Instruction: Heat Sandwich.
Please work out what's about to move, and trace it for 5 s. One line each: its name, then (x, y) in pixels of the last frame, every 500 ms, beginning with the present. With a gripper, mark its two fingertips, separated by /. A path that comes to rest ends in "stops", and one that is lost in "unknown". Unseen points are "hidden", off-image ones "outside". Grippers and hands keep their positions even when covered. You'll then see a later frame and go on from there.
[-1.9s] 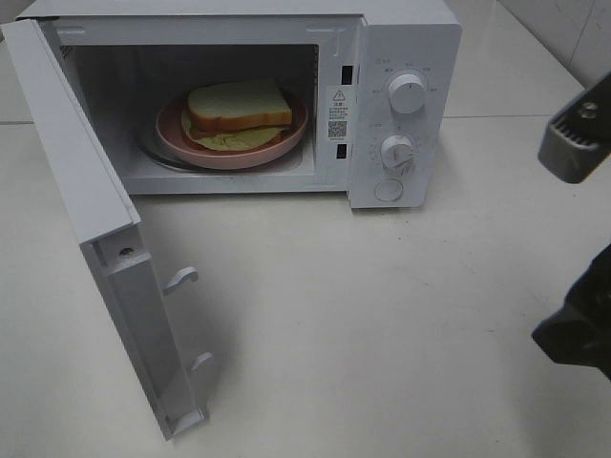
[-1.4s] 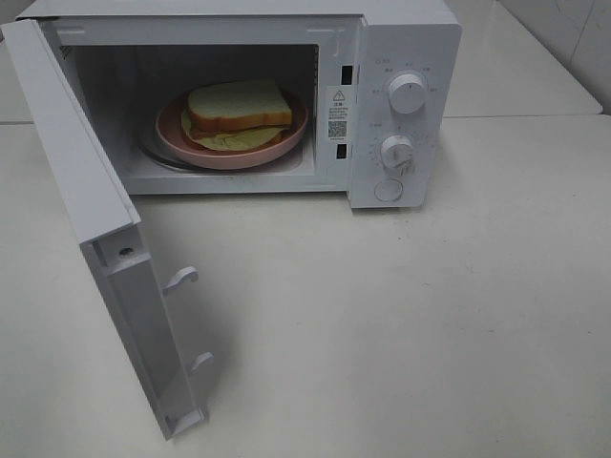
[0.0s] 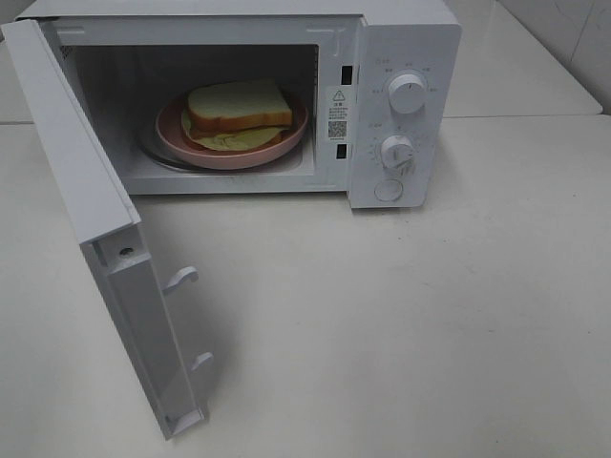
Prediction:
white microwave door: (99, 208) (99, 208) (99, 208) (99, 208) (99, 208) (99, 208) (99, 208) (99, 208) (99, 208) (99, 208) (123, 197)

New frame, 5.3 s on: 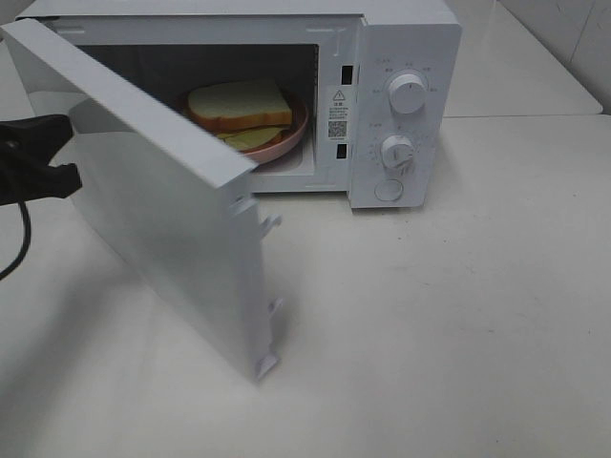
white microwave door: (147, 185) (200, 129) (200, 130) (200, 127) (200, 123) (200, 121) stops
left gripper: (66, 120)/(71, 130) (126, 109)/(132, 118) (186, 96)/(191, 106) (233, 85)/(238, 94) (280, 73)/(285, 82) (307, 68)/(312, 76) (321, 66)/(326, 75) (325, 66)/(330, 74) (310, 88)/(315, 97) (295, 121)/(301, 129) (304, 161)/(310, 171)

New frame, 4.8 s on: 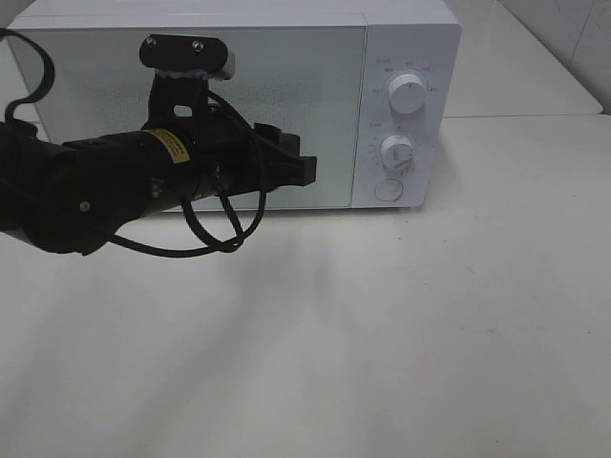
left gripper: (290, 138)/(297, 146) (287, 205)/(289, 218) (250, 256)/(248, 271) outside outside outside outside outside outside outside outside

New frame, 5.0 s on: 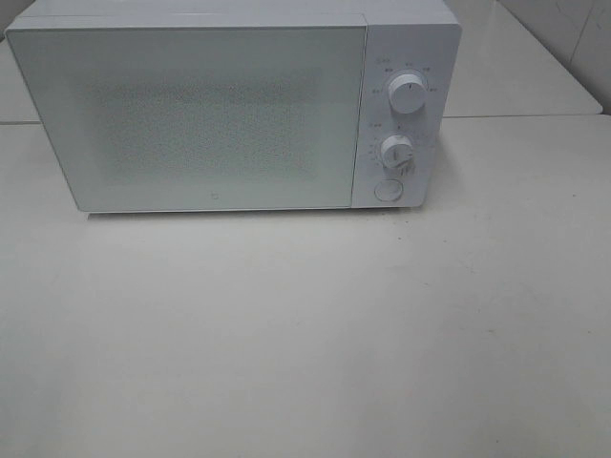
right gripper: outside outside outside outside outside outside outside (554, 109)/(574, 98) (510, 134)/(543, 131) (466, 160)/(511, 164) (436, 178)/(488, 186)

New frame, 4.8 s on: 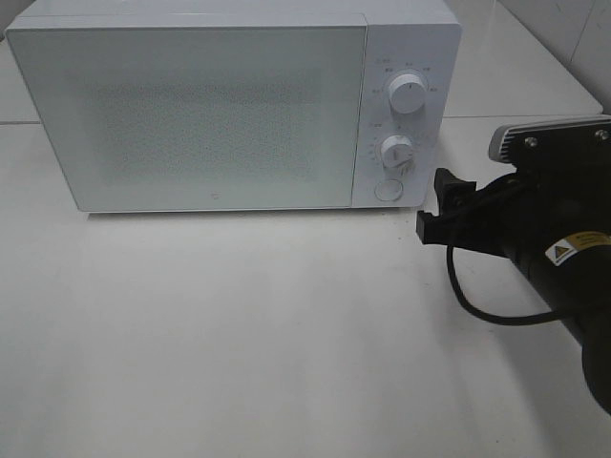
right gripper: (440, 176)/(493, 184) (429, 183)/(480, 190) (417, 173)/(463, 179) (389, 161)/(435, 164) (368, 149)/(416, 151) (372, 144)/(418, 145) (378, 149)/(415, 150) (381, 151)/(413, 152) (382, 150)/(412, 153) (385, 145)/(410, 158) (391, 140)/(403, 164)

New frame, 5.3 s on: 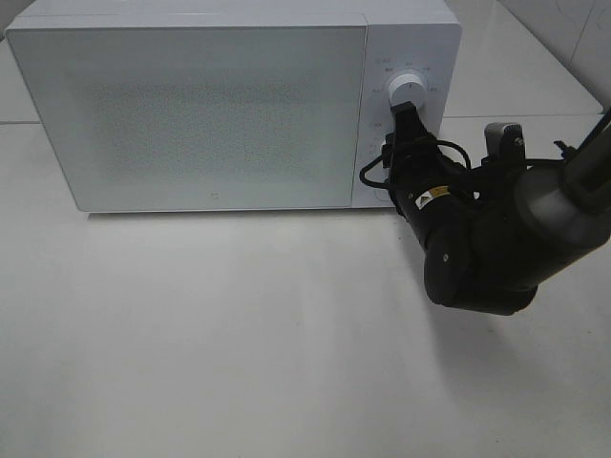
right gripper: (397, 137)/(397, 167) (403, 137)/(392, 166) (404, 137)/(391, 166) (405, 135)/(391, 168) (409, 125)/(393, 179) (409, 145)/(398, 196) (384, 210)/(383, 223) (359, 275)/(369, 249) (377, 314)/(381, 278) (423, 335)/(412, 308) (494, 336)/(475, 305)

